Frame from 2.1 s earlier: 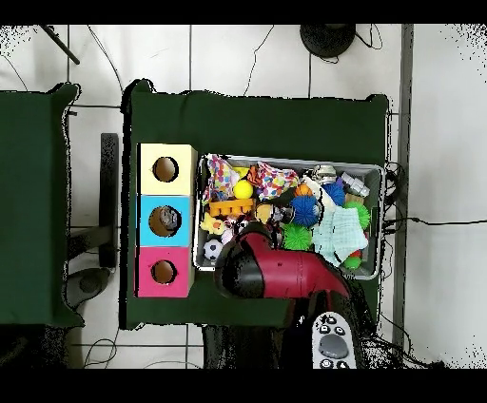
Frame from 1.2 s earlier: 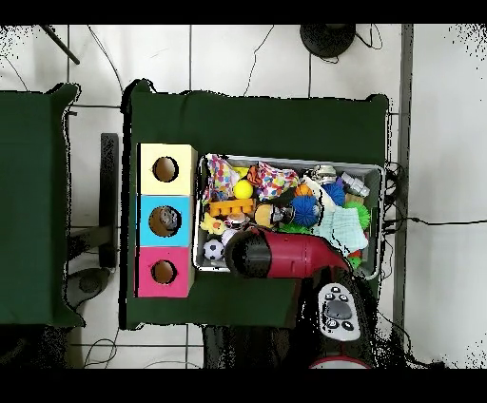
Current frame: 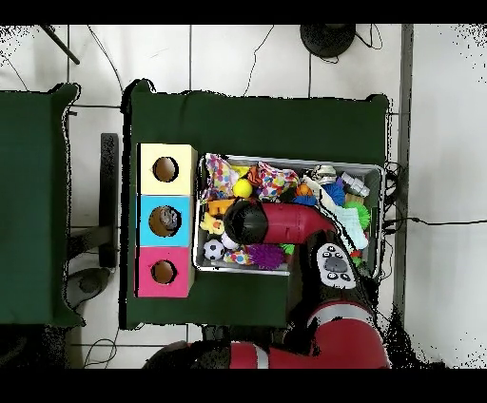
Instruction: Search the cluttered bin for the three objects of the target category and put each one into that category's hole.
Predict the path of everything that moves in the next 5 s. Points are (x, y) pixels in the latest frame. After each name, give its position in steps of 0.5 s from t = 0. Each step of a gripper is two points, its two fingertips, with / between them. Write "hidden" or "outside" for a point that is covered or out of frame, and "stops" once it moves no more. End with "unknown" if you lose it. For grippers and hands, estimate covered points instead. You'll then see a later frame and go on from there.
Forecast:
gripper: (250, 204)/(263, 209) (250, 202)/(263, 208) (249, 203)/(262, 208) (242, 211)/(255, 216) (241, 210)/(254, 215) (234, 215)/(248, 219) (219, 227)/(232, 231) (213, 231)/(227, 234) (219, 222)/(220, 223) (219, 221)/(219, 221) (232, 224)/(232, 224)

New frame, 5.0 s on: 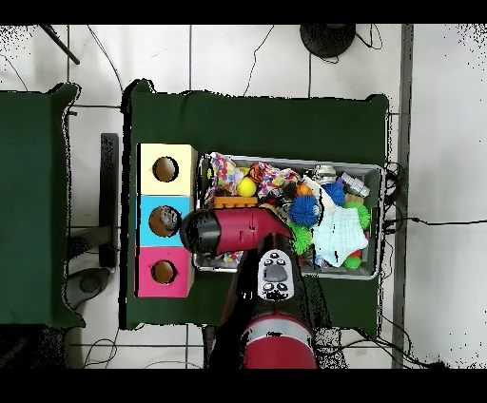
orange toy brick: (235, 204) (235, 204) (235, 204) (235, 204) (235, 204) (234, 205) (232, 207) (232, 207) (229, 208) (224, 206) (221, 203)
gripper: (229, 224)/(229, 224) (257, 219)/(257, 219) (271, 216)/(271, 216) (274, 212)/(274, 212) (273, 208)/(273, 208) (270, 201)/(270, 201) (268, 201)/(268, 201) (267, 200)/(267, 200) (263, 202)/(263, 202) (254, 208)/(254, 208) (247, 224)/(247, 224)

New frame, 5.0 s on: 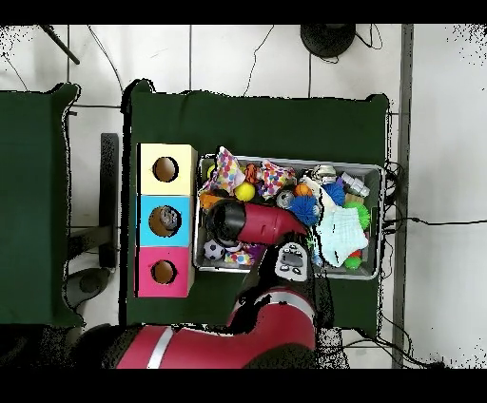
gripper: (247, 225)/(247, 225) (256, 222)/(256, 222) (275, 222)/(275, 222) (298, 215)/(302, 218) (295, 203)/(307, 212) (277, 193)/(289, 201) (256, 185)/(268, 193) (235, 187)/(248, 194) (226, 186)/(238, 193) (224, 188)/(236, 194) (229, 196)/(229, 196)

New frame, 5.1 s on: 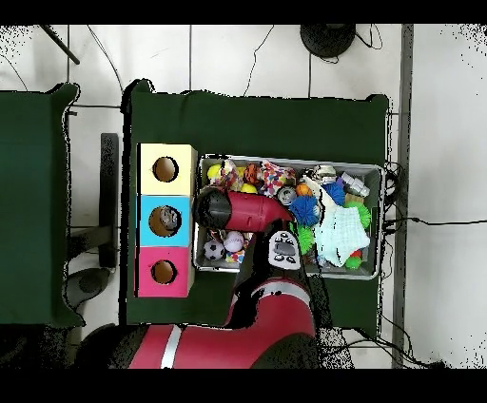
polka-dot cloth: (227, 180) (230, 178) (258, 169) (282, 174) (286, 195) (275, 216) stops
gripper: (229, 196)/(229, 196) (239, 189)/(239, 189) (270, 184)/(270, 184) (302, 193)/(302, 193) (299, 216)/(299, 216) (288, 237)/(296, 244) (271, 237)/(284, 246) (244, 215)/(257, 223) (236, 189)/(249, 198) (244, 176)/(256, 185) (233, 169)/(242, 182)

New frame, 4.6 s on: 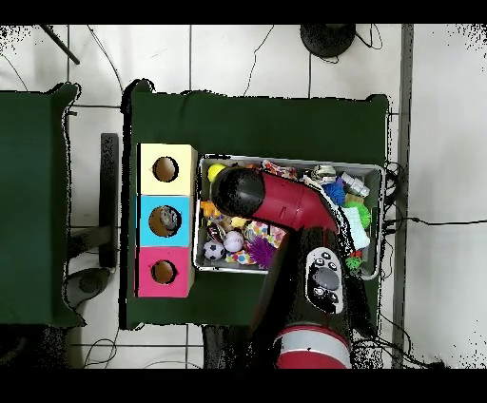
orange toy brick: (221, 209) hidden hidden (221, 209) (221, 209) (226, 201) (227, 198) stops
gripper: (244, 176)/(256, 185) (231, 168)/(240, 181) (228, 175)/(235, 189) (237, 199)/(243, 213) (233, 219)/(238, 232) (230, 213)/(235, 226) (226, 209)/(231, 221) (222, 211)/(227, 224) (216, 214)/(222, 228) (221, 211)/(225, 224) (220, 209)/(225, 222)

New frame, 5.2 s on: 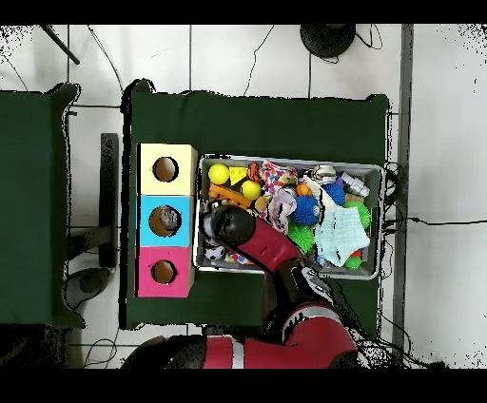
gripper: (221, 208)/(225, 221) (223, 215)/(223, 216) (216, 221)/(216, 221) (213, 232)/(213, 232) (237, 223)/(237, 223) (254, 195)/(254, 195) (259, 167)/(270, 178) (256, 152)/(268, 162) (254, 149)/(267, 159) (252, 158)/(265, 167) (245, 160)/(257, 169)

